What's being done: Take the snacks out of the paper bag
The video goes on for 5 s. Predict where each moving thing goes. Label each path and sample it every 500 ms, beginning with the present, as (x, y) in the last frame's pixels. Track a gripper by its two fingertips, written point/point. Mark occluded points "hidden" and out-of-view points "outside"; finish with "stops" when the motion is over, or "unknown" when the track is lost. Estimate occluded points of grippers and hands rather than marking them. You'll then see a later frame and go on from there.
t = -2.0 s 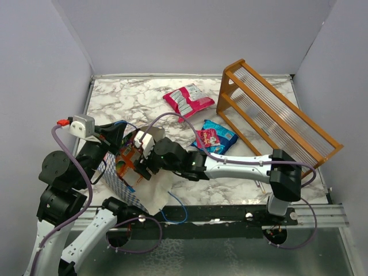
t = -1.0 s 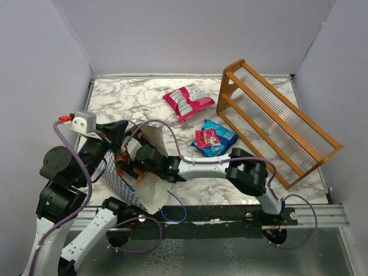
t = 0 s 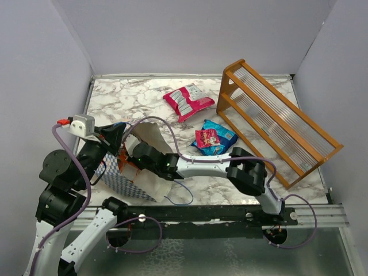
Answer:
orange snack packet: (129, 162) (129, 162) (129, 163) (128, 159) (130, 157) (131, 154) (135, 140) (170, 133) (197, 129) (200, 128) (196, 128)
purple Fox's candy packet: hidden (127, 144) hidden hidden (124, 147) (126, 146) (128, 145) (131, 144) (133, 145) (135, 148) (135, 149)
robot's left gripper: (125, 122)/(126, 122) (120, 124)/(121, 124) (123, 122)/(123, 122) (125, 123)/(126, 123) (120, 126)/(120, 126) (118, 124)/(119, 125) (116, 124)/(117, 124) (115, 124)/(115, 124) (117, 125)/(117, 125) (130, 137)/(131, 137) (137, 150)/(138, 150)
robot's right gripper: (132, 156)/(133, 155) (135, 156)/(137, 153) (118, 167)/(130, 149) (119, 160)/(126, 152) (132, 153)/(133, 152) (137, 151)/(138, 150) (136, 138)/(137, 137) (183, 126)/(184, 124) (206, 122)/(208, 122) (201, 117)/(205, 115) (187, 131)/(201, 122)

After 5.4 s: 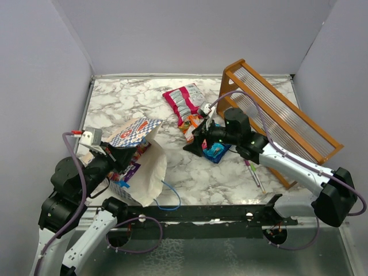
blue checkered paper bag: (133, 159) (136, 161) (138, 164) (140, 165) (140, 164) (142, 159) (144, 154) (146, 158) (146, 161) stops
purple Fox's candy packet: (136, 150) (136, 151) (136, 151) (136, 154) (135, 154) hidden (135, 148) (136, 153) (139, 161) (142, 167) (144, 163)
robot's left gripper: (136, 147)/(137, 147) (133, 143)/(133, 143) (134, 141)/(135, 141) (135, 141)/(135, 141) (136, 140)/(136, 140) (137, 139)/(137, 140) (132, 140)/(133, 140) (124, 139)/(124, 139) (124, 138)/(124, 138) (123, 138)/(123, 138) (120, 137)/(121, 137)
robot's right gripper: (183, 148)/(191, 133) (169, 187)/(167, 165) (145, 192)/(145, 174) (138, 173)/(140, 163) (128, 166)/(135, 149) (127, 155)/(133, 145) (132, 144)/(132, 143) (138, 156)/(139, 155) (142, 161)/(142, 160) (145, 166)/(145, 165) (146, 160)/(146, 159)

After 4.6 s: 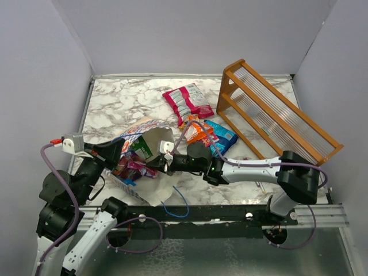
blue checkered paper bag: (145, 162) (143, 160) (141, 157) (143, 158) (144, 159) (143, 158) (141, 157) (139, 156) (136, 161) stops
purple Fox's candy packet: (142, 167) (145, 161) (158, 154) (184, 194) (182, 202) (182, 202) (181, 198) (187, 185) (191, 148) (193, 130) (188, 118)
green snack packet: (138, 151) (135, 148) (133, 145) (134, 150) (134, 152) (133, 152) (132, 151) (131, 150) (130, 152) stops
robot's left gripper: (123, 138)/(123, 138) (120, 137)/(120, 137) (117, 137)/(118, 137) (114, 138)/(115, 138) (116, 135)/(117, 135) (115, 136)/(116, 136) (115, 138)/(115, 138) (109, 138)/(109, 137) (98, 137)/(98, 137) (100, 139)/(100, 139) (101, 143)/(102, 143)
robot's right gripper: (146, 166)/(146, 165) (146, 157)/(146, 156) (167, 138)/(168, 137) (198, 137)/(199, 136) (182, 197)/(186, 178) (180, 204)/(184, 183) (182, 192)/(183, 187) (190, 179)/(191, 174) (203, 137)/(206, 134) (198, 122)/(201, 120) (194, 112)/(197, 111)

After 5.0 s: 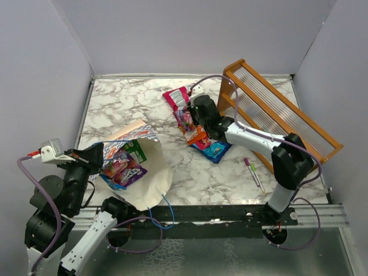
blue checkered paper bag: (135, 163) (134, 163) (133, 164) (134, 164) (134, 164) (133, 164) (133, 164) (131, 162) (127, 157) (126, 156) (135, 161)
green snack packet: (131, 154) (131, 155) (131, 156) (131, 156) (131, 156) (131, 156) (130, 155) (128, 152) (123, 149) (124, 148) (132, 149)
robot's left gripper: (101, 142)/(101, 142) (104, 144)/(104, 144) (113, 140)/(114, 140) (115, 137)/(115, 137) (112, 138)/(112, 138) (112, 139)/(112, 139) (112, 138)/(113, 138) (113, 138)/(114, 138) (114, 139)/(114, 138) (113, 140)/(113, 140) (111, 143)/(111, 143)
robot's right gripper: (192, 112)/(195, 111) (196, 112)/(203, 110) (190, 121)/(202, 112) (172, 179)/(175, 160) (148, 195)/(148, 175) (133, 187)/(135, 170) (124, 179)/(126, 160) (118, 180)/(121, 160) (117, 168)/(119, 160) (125, 163)/(125, 162) (134, 170)/(134, 169)

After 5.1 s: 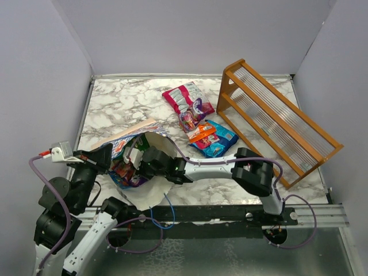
blue checkered paper bag: (137, 162) (135, 165) (127, 167) (131, 164) (134, 160) stops
purple Fox's candy packet: (129, 172) (126, 174) (130, 162) (139, 163) (159, 168) (185, 164) (200, 147) (207, 145) (208, 137) stops
green snack packet: (134, 149) (135, 153) (132, 155) (130, 159) (133, 160) (135, 160) (135, 159) stops
robot's left gripper: (110, 143)/(111, 143) (97, 152)/(98, 152) (103, 157)/(104, 157) (113, 154)/(113, 154) (123, 158)/(124, 158) (123, 159)/(123, 159) (121, 156)/(122, 156) (119, 151)/(119, 151) (118, 149)/(119, 149) (120, 150)/(120, 150) (124, 151)/(124, 151)
robot's right gripper: (134, 170)/(135, 169) (129, 170)/(129, 169) (126, 152)/(127, 151) (143, 166)/(143, 165) (163, 176)/(164, 175) (190, 164)/(191, 163) (207, 138)/(208, 137) (212, 141)/(213, 141) (205, 129)/(215, 126) (196, 137)/(209, 125) (183, 176)/(182, 158)

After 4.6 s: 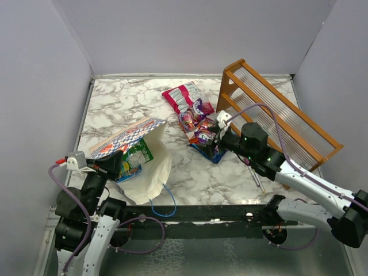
blue checkered paper bag: (135, 158) (135, 158) (135, 158) (135, 158) (134, 158) (131, 154) (130, 153) (130, 153) (129, 153) (126, 151) (124, 151)
robot's left gripper: (121, 150)/(122, 150) (123, 150)/(124, 150) (121, 149)/(122, 149) (121, 149)/(121, 149) (121, 148)/(121, 148) (121, 148)/(121, 148) (122, 148)/(122, 148) (124, 148)/(124, 148) (127, 149)/(127, 149) stops
robot's right gripper: (196, 145)/(206, 130) (172, 180)/(168, 164) (142, 183)/(136, 172) (140, 182)/(134, 173) (142, 179)/(136, 171) (136, 176)/(131, 168) (135, 168)/(135, 168) (137, 164)/(136, 161) (138, 169)/(134, 162) (135, 168)/(130, 159) (128, 161)/(126, 157)

